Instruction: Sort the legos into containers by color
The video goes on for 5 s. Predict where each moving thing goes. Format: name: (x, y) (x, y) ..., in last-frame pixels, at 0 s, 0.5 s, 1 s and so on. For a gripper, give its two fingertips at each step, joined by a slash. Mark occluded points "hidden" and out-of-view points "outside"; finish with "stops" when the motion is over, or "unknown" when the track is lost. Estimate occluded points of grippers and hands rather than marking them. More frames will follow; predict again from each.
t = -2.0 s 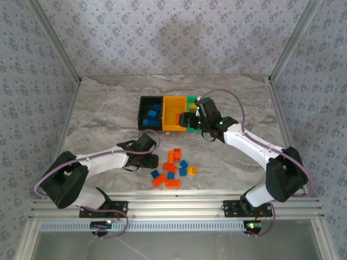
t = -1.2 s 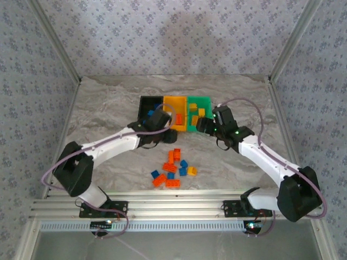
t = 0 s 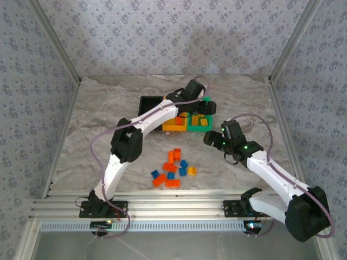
orange long brick: (171, 157) (171, 157) (171, 157) (171, 157) (172, 151) hidden (172, 112) (172, 109) stops
orange long brick: (177, 154) (177, 154) (177, 154) (178, 155) (178, 154) (178, 154) (178, 154) (178, 154) (178, 148) (178, 142) (177, 135)
robot's left gripper: (200, 108)/(213, 109) (159, 126)/(177, 127) (124, 148)/(143, 145) (121, 148)/(140, 145) (120, 149)/(139, 146) (121, 150)/(140, 147) (122, 151)/(141, 148) (122, 152)/(140, 148) (121, 153)/(140, 149) stops
robot's right gripper: (207, 137)/(222, 143) (178, 148)/(192, 148) (165, 151)/(173, 150) (167, 156)/(173, 154) (168, 148)/(171, 146) (171, 108)/(175, 108) (165, 106)/(178, 105) (169, 139)/(183, 136) (172, 155)/(181, 153) (174, 149)/(179, 148) (173, 112)/(179, 111)

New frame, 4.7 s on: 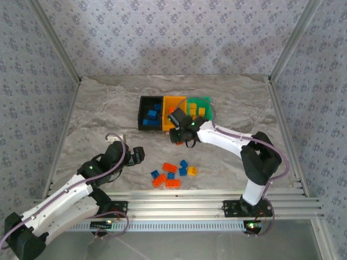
orange long brick: (178, 139) (176, 132) (174, 125) (172, 119) stops
robot's left gripper: (121, 154)/(140, 150) (124, 155)/(143, 152) (138, 158)/(156, 159) (154, 179)/(164, 184) (147, 182)/(159, 188) (149, 181)/(159, 188) (150, 180)/(160, 187) (158, 176)/(165, 181) (156, 178)/(162, 183) (160, 160)/(165, 163) (172, 114)/(178, 114)
robot's right gripper: (174, 137)/(180, 136) (171, 110)/(179, 110) (171, 110)/(184, 110) (185, 118)/(199, 119) (188, 118)/(202, 120) (193, 118)/(207, 120) (194, 119)/(207, 121) (193, 119)/(207, 121) (193, 120)/(207, 122) (196, 120)/(210, 122) (199, 124)/(213, 126)

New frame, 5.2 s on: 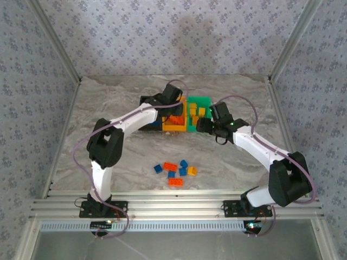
blue square brick: (184, 164) (184, 164) (184, 164) hidden hidden hidden hidden hidden (147, 116) stops
robot's left gripper: (173, 108)/(179, 108) (172, 102)/(187, 102) (147, 133)/(165, 134) (129, 147)/(148, 145) (124, 151)/(143, 147) (122, 156)/(140, 152) (121, 159)/(139, 155) (126, 158)/(144, 154) (149, 163)/(162, 164) (143, 171)/(152, 172) (146, 162)/(160, 163)
robot's right gripper: (200, 126)/(214, 128) (194, 132)/(208, 134) (178, 157)/(190, 154) (180, 164)/(187, 161) (176, 153)/(180, 152) (149, 113)/(153, 112) (142, 106)/(154, 105) (158, 118)/(171, 116) (181, 142)/(195, 140) (185, 138)/(199, 137) (188, 138)/(202, 137)

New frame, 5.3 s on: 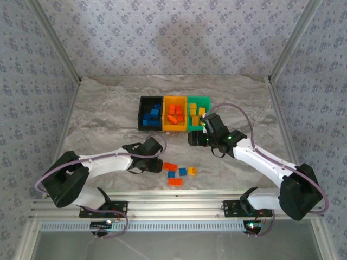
yellow square brick: (192, 171) (192, 171) (192, 171) (192, 171) (193, 172) (194, 172) (199, 173) hidden hidden (196, 116) hidden
robot's left gripper: (149, 165)/(159, 167) (147, 160)/(153, 161) (149, 108)/(154, 107) (147, 103)/(163, 100) (150, 135)/(168, 136) (140, 148)/(158, 147) (138, 149)/(156, 148) (137, 150)/(155, 149) (137, 150)/(155, 149) (140, 154)/(158, 154) (161, 162)/(178, 169)
robot's right gripper: (191, 137)/(205, 137) (191, 136)/(205, 136) (192, 138)/(206, 138) (193, 142)/(207, 142) (185, 161)/(200, 158) (191, 170)/(203, 168) (193, 173)/(207, 171) (198, 173)/(205, 171) (193, 120)/(200, 120) (190, 108)/(204, 110) (194, 123)/(209, 124)

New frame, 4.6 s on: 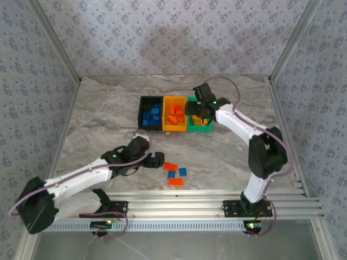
orange long brick: (170, 166) (170, 166) hidden hidden hidden (174, 110) stops
blue square brick: (183, 172) (183, 172) (183, 172) (183, 172) (183, 172) (183, 172) (183, 172) (183, 172) hidden hidden (145, 113)
robot's left gripper: (143, 156)/(161, 157) (162, 163)/(178, 170) (160, 164)/(175, 171) (160, 164)/(171, 169) (165, 119)/(177, 122) (172, 104)/(185, 105) (170, 105)/(189, 107) (141, 147)/(159, 148) (130, 151)/(149, 150) (126, 153)/(145, 151) (124, 156)/(143, 154)
robot's right gripper: (189, 110)/(204, 111) (195, 123)/(210, 125) (197, 120)/(212, 122) (199, 121)/(213, 123) (202, 125)/(216, 128) (201, 132)/(216, 134) (184, 152)/(198, 151) (178, 172)/(190, 168) (183, 171)/(188, 169) (156, 126)/(161, 124) (141, 108)/(153, 106)

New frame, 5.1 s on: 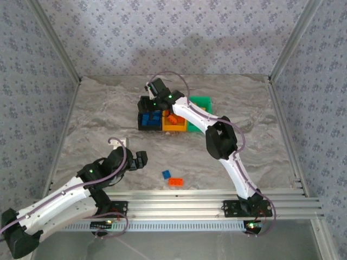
orange long brick: (175, 182) (175, 182) (175, 182) (175, 182) (175, 182) (175, 182) (175, 182) (175, 182) (175, 182) (173, 169) (171, 157)
blue square brick: (166, 174) (166, 174) (166, 174) (166, 174) hidden hidden (152, 114) hidden (152, 114) stops
robot's left gripper: (124, 156)/(143, 154) (140, 158)/(158, 159) (160, 167)/(173, 171) (157, 172)/(167, 175) (157, 173)/(163, 175) (148, 120)/(154, 119) (149, 105)/(159, 103) (153, 109)/(172, 107) (132, 150)/(150, 148) (126, 142)/(145, 140) (122, 140)/(142, 137)
robot's right gripper: (142, 108)/(154, 105) (167, 122)/(181, 120) (187, 134)/(200, 133) (189, 132)/(203, 131) (190, 131)/(204, 131) (191, 133)/(205, 133) (191, 138)/(205, 138) (177, 163)/(191, 157) (169, 182)/(181, 170) (175, 186)/(183, 175) (174, 172)/(178, 168)

